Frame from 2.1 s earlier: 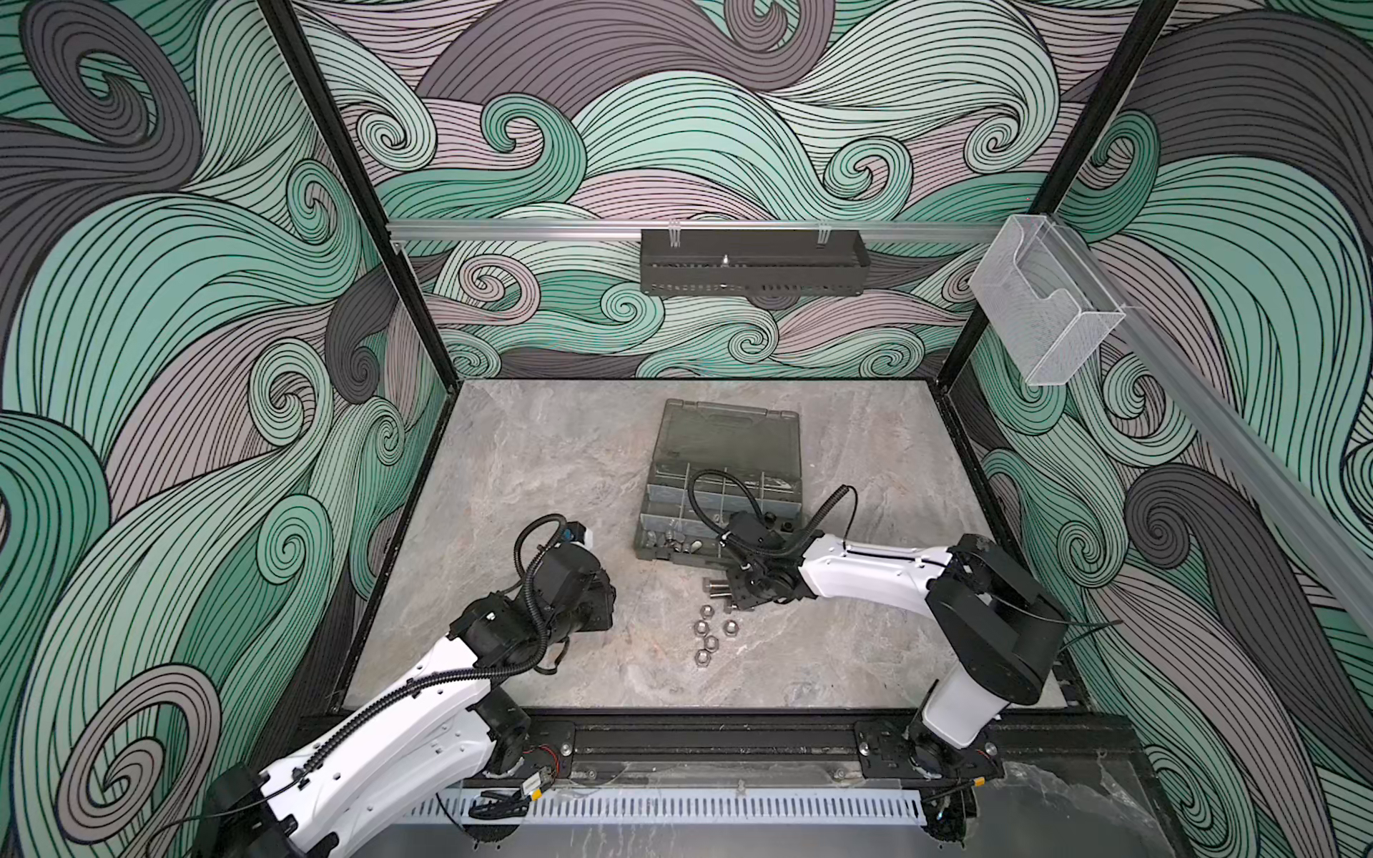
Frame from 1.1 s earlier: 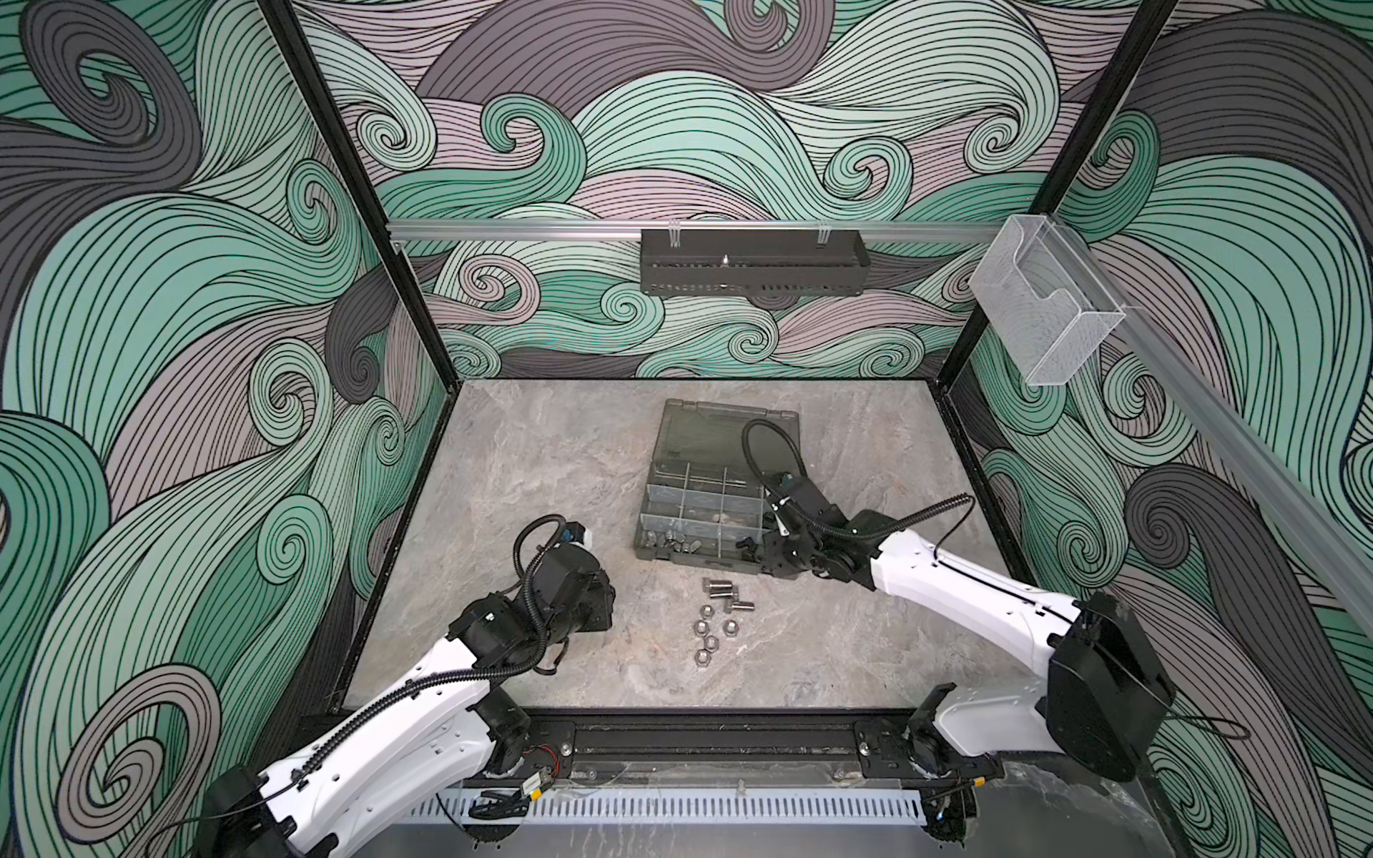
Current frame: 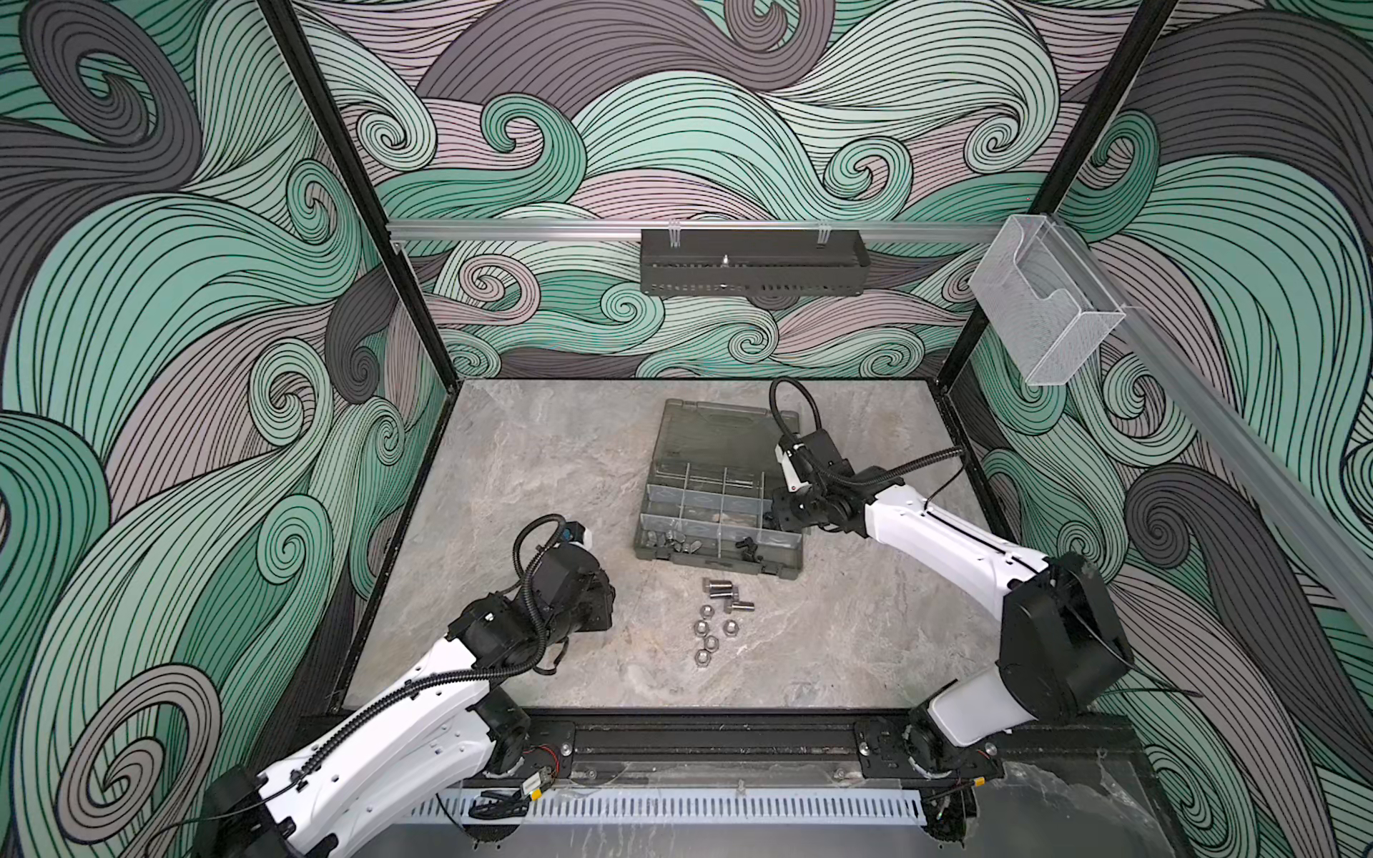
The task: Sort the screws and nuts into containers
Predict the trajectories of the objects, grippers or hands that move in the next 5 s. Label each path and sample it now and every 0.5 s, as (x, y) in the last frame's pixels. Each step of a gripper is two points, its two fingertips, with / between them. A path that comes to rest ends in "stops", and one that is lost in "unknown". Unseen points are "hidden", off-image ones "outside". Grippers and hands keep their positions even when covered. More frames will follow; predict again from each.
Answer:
robot's left gripper: (596, 594)/(614, 592) (596, 593)/(614, 592) (610, 591)/(629, 592) (660, 586)/(677, 592) (691, 585)/(707, 594) (709, 579)/(724, 591) stops
robot's right gripper: (773, 510)/(794, 506) (777, 520)/(797, 516) (805, 539)/(827, 537) (820, 553)/(843, 553) (822, 559)/(845, 559) (824, 565)/(848, 565) (825, 565)/(848, 566) stops

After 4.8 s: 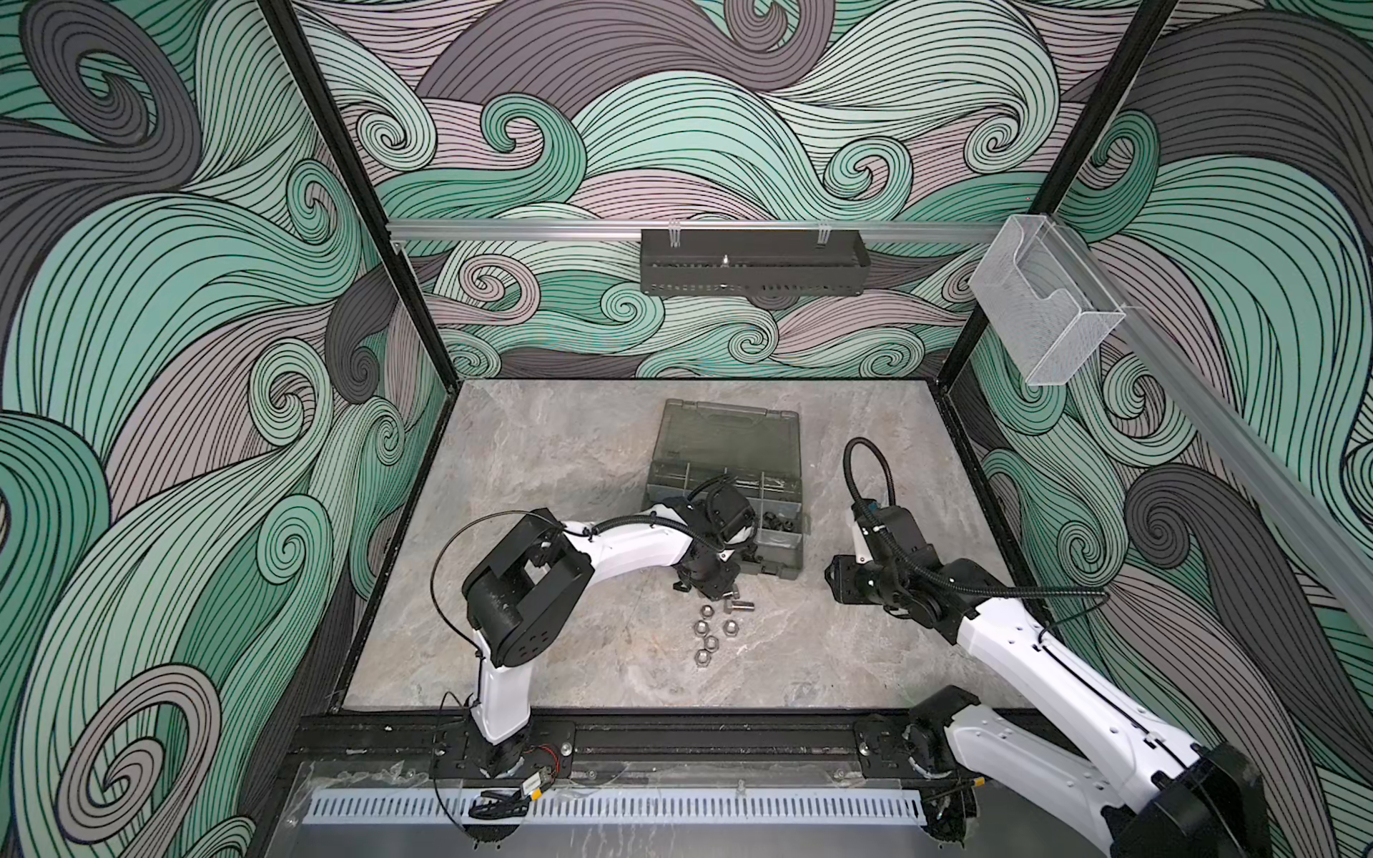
robot's left gripper: (707, 579)/(722, 590) (707, 583)/(722, 595) (708, 589)/(719, 599) (711, 580)/(716, 584) (736, 501)/(741, 503) (739, 507)/(750, 513) (731, 507)/(748, 515) (695, 512)/(713, 519) (643, 547)/(662, 552) (615, 563)/(635, 566) (608, 567)/(628, 569)
robot's right gripper: (826, 575)/(850, 575) (827, 577)/(851, 577) (827, 576)/(851, 577) (828, 575)/(851, 576) (828, 574)/(852, 575) (829, 576)/(853, 577) (829, 577)/(853, 577) (816, 585)/(839, 584) (777, 604)/(798, 597) (752, 613)/(771, 600) (739, 615)/(757, 597)

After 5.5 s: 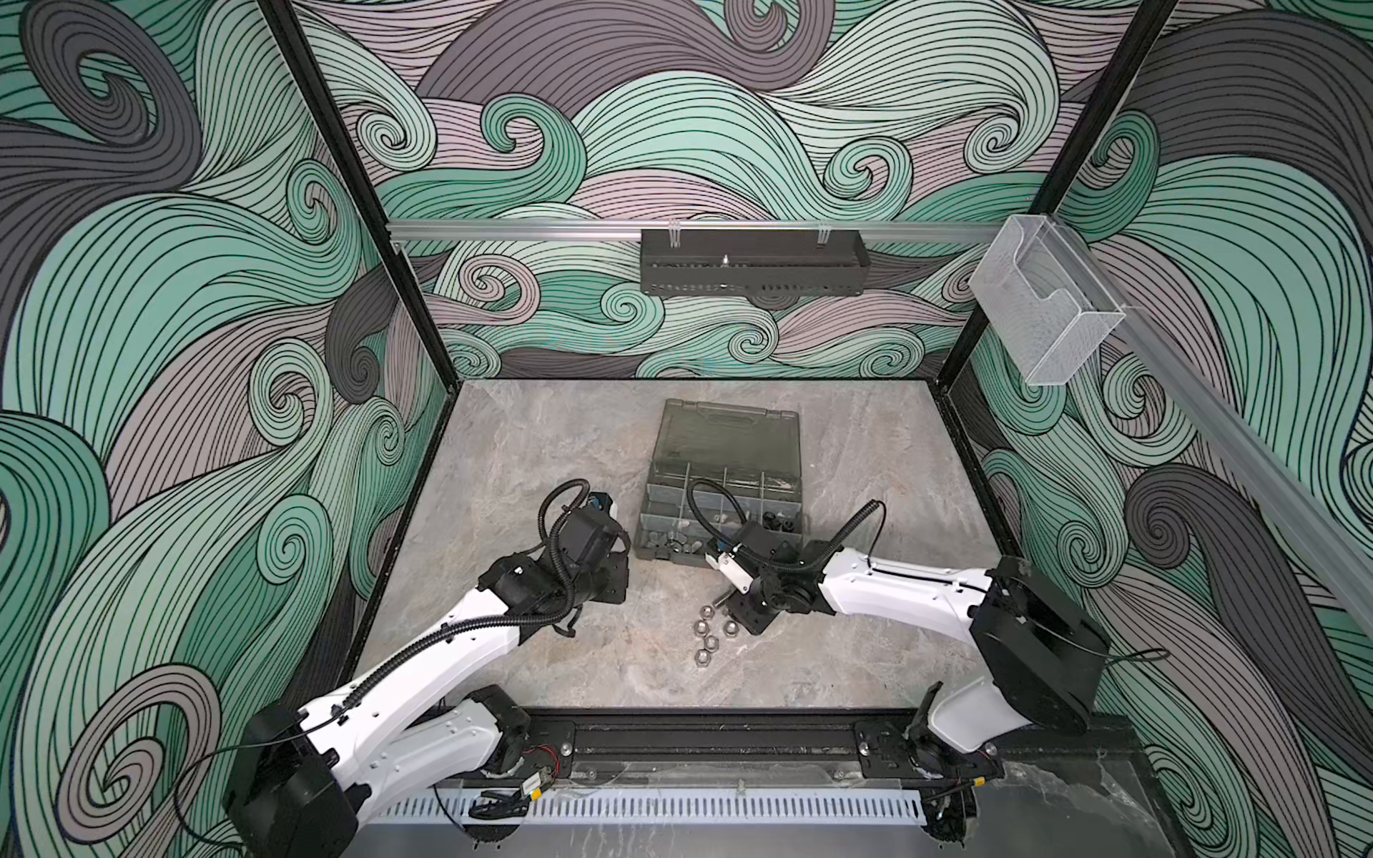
robot's left gripper: (606, 567)/(626, 569) (605, 567)/(626, 569) (605, 567)/(626, 569) (603, 568)/(624, 569) (601, 574)/(622, 575) (606, 580)/(626, 580) (609, 582)/(629, 582) (611, 586)/(631, 586) (617, 589)/(637, 589) (622, 590)/(642, 590) (659, 589)/(679, 595)
robot's right gripper: (731, 617)/(748, 598) (734, 617)/(748, 602) (736, 615)/(747, 605) (740, 605)/(747, 599) (752, 518)/(760, 515) (740, 505)/(748, 502) (730, 502)/(748, 495) (742, 497)/(762, 492) (775, 513)/(797, 509) (797, 542)/(820, 539) (808, 560)/(831, 559)

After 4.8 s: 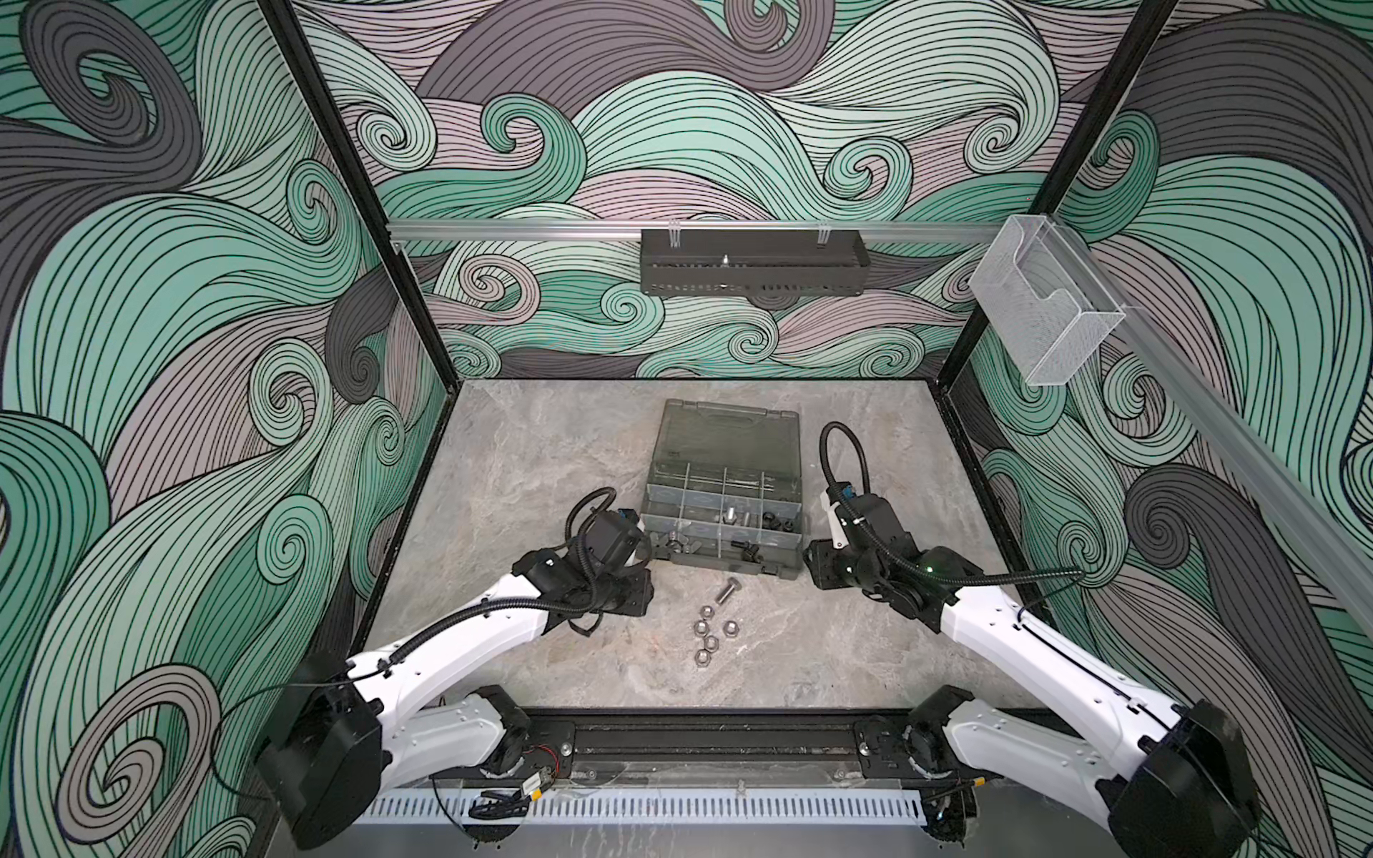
silver bolt: (727, 592) hidden hidden hidden hidden hidden hidden hidden (738, 521) stops
robot's left gripper: (634, 592)/(654, 595) (696, 592)/(715, 601) (717, 593)/(734, 604) (723, 600)/(731, 605) (719, 608)/(724, 611) (738, 549)/(744, 552) (737, 516)/(742, 519) (730, 513)/(745, 520) (706, 517)/(721, 524) (662, 540)/(679, 546) (643, 554)/(660, 559)
robot's right gripper: (804, 556)/(827, 554) (812, 565)/(835, 564) (816, 570)/(840, 569) (816, 570)/(840, 569) (818, 572)/(841, 571) stops

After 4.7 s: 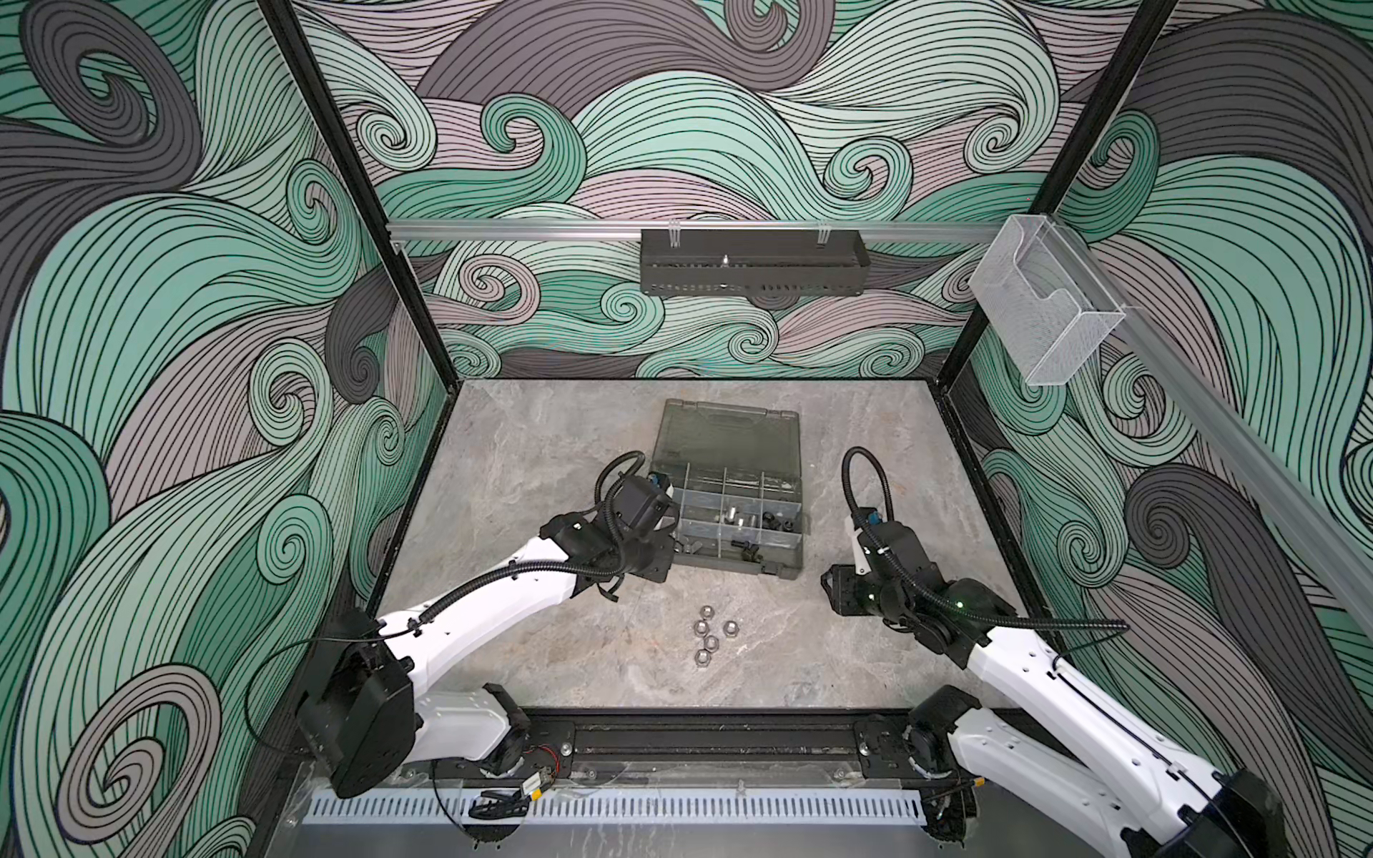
robot's left gripper: (652, 548)/(669, 554) (640, 557)/(658, 561) (626, 567)/(645, 570) (613, 574)/(632, 576) (603, 577)/(622, 579) (600, 580)/(620, 581) stops
robot's right gripper: (822, 580)/(846, 580) (818, 583)/(840, 583) (778, 612)/(799, 606) (739, 625)/(760, 615) (719, 633)/(741, 622) (724, 635)/(742, 626) (727, 636)/(740, 629) (722, 622)/(734, 615) (712, 541)/(725, 535) (699, 502)/(711, 496) (698, 505)/(715, 497)

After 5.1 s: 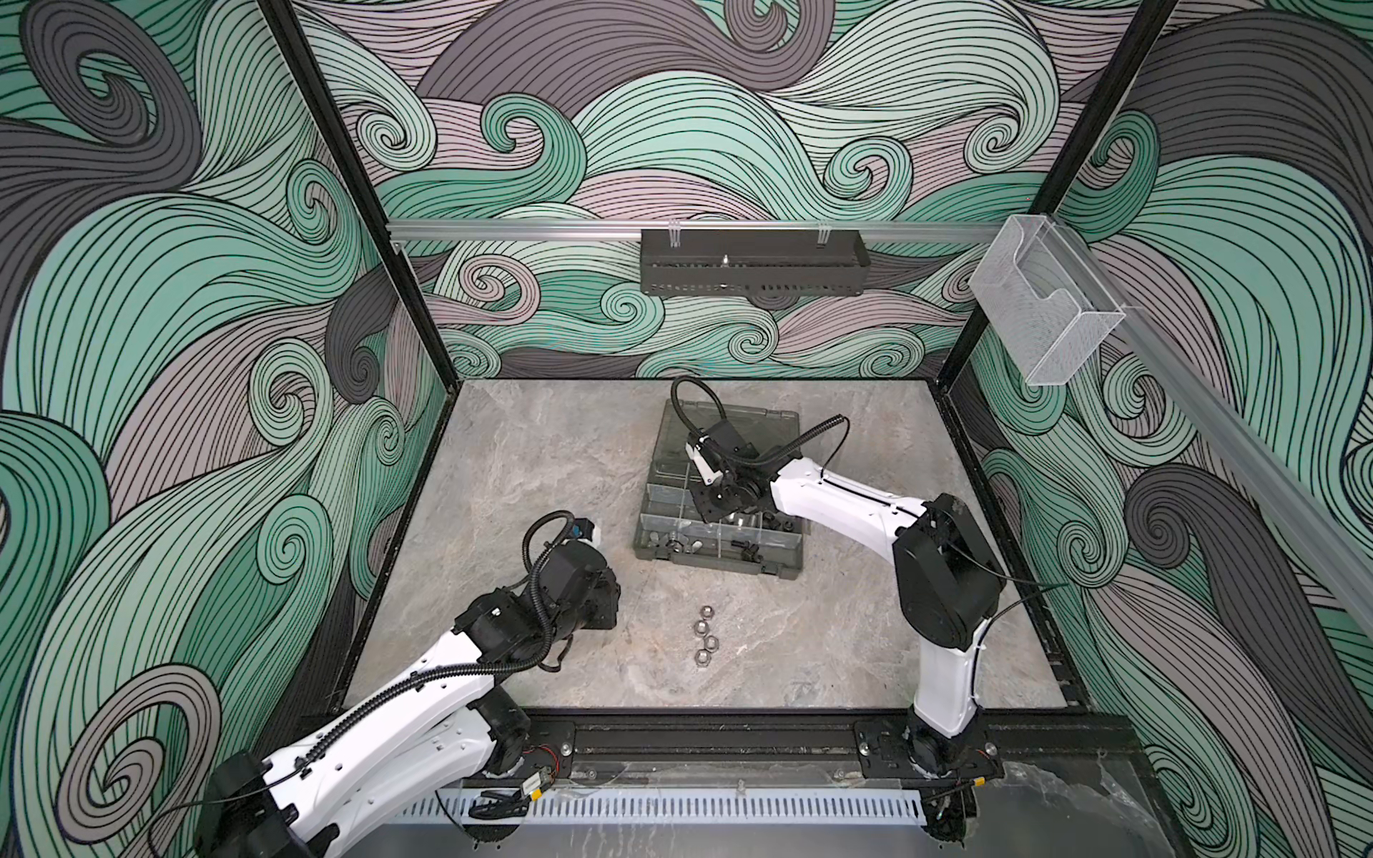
robot's left gripper: (600, 590)/(620, 590) (603, 592)/(623, 592) (610, 606)/(629, 606) (644, 602)/(664, 605) (689, 599)/(708, 604) (699, 611)/(717, 620) (703, 613)/(717, 620) (705, 604)/(715, 609) (708, 509)/(717, 513) (699, 502)/(716, 509) (689, 504)/(709, 510)
robot's right gripper: (697, 505)/(715, 497) (715, 512)/(735, 504) (756, 550)/(776, 543) (787, 591)/(809, 587) (790, 593)/(812, 590) (791, 596)/(814, 594) (791, 597)/(814, 594) (792, 596)/(814, 594) (793, 597)/(816, 595) (799, 603)/(822, 601) (800, 606)/(823, 605)

